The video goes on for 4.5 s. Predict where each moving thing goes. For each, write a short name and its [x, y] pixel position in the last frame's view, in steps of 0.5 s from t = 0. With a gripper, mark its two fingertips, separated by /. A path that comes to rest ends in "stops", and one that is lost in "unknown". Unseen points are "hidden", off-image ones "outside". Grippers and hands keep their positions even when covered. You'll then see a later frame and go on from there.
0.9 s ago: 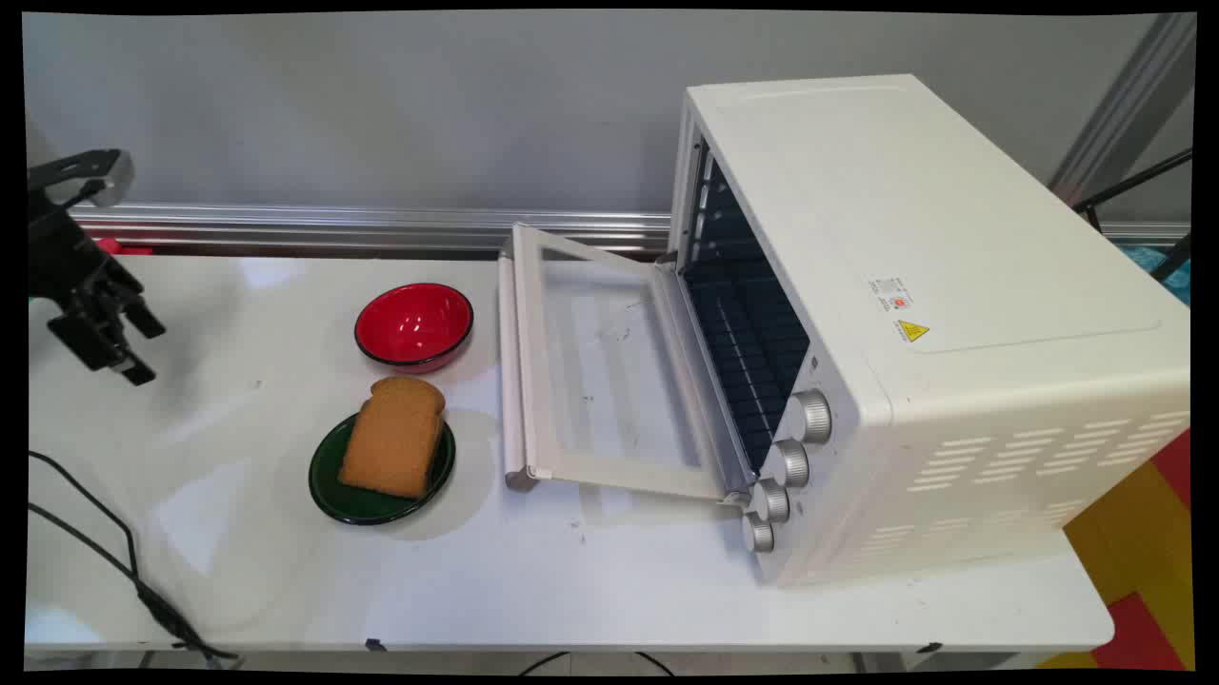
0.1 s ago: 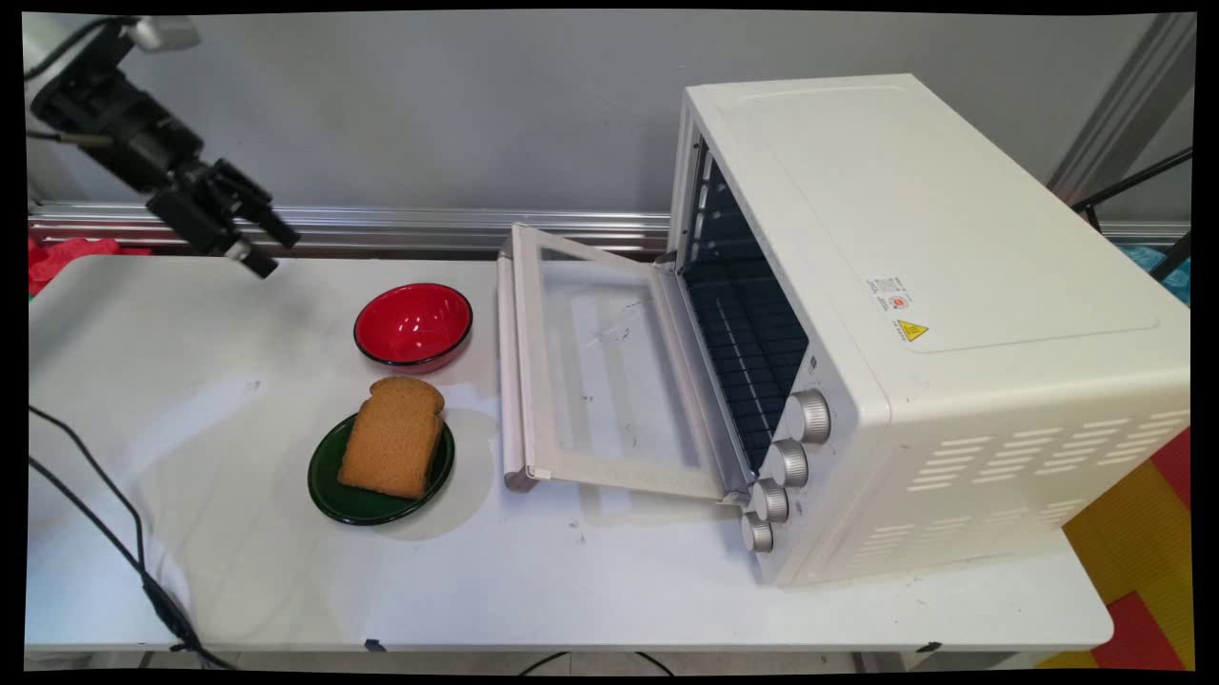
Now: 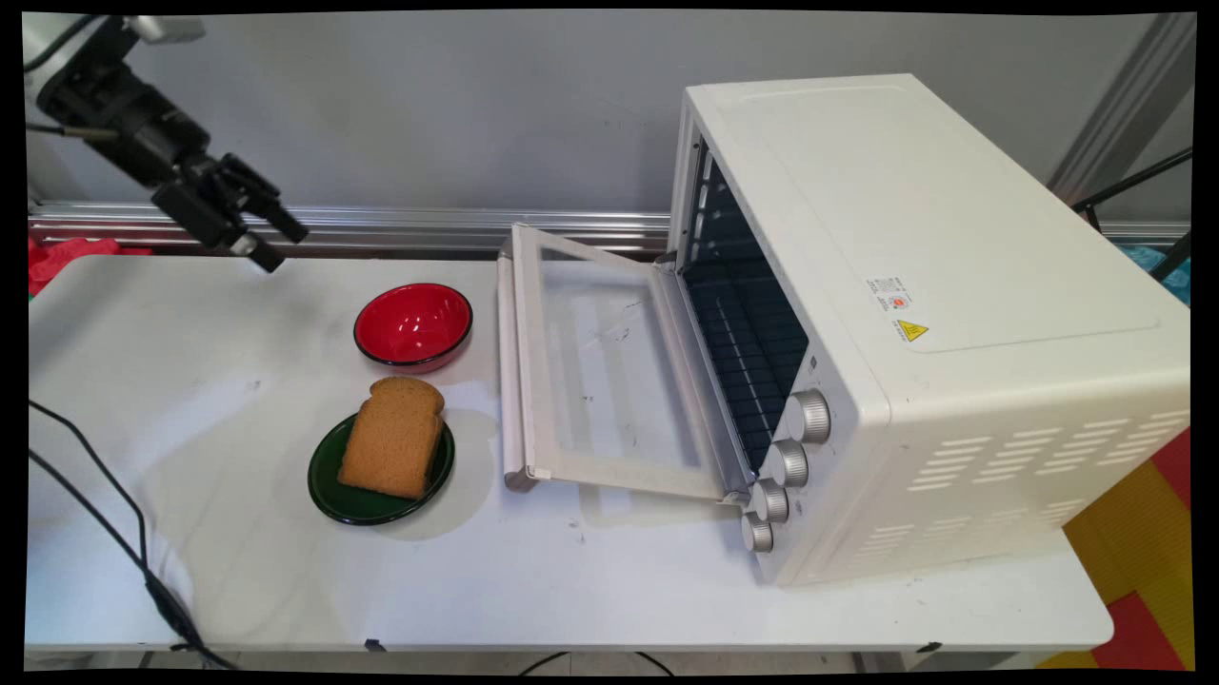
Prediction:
white oven door with glass window: [613, 369] [613, 369] [613, 369] [613, 369] [613, 369] [613, 369] [613, 369] [615, 366] [622, 351] [635, 331]
black robot gripper: [276, 266]/[303, 236] [294, 268]/[323, 241] [337, 268]/[343, 261] [378, 300]/[384, 293] [418, 321]/[424, 313] [459, 341]/[463, 333] [496, 357]/[500, 350] [516, 355]/[520, 347] [541, 341]/[545, 333] [570, 312]/[573, 305]

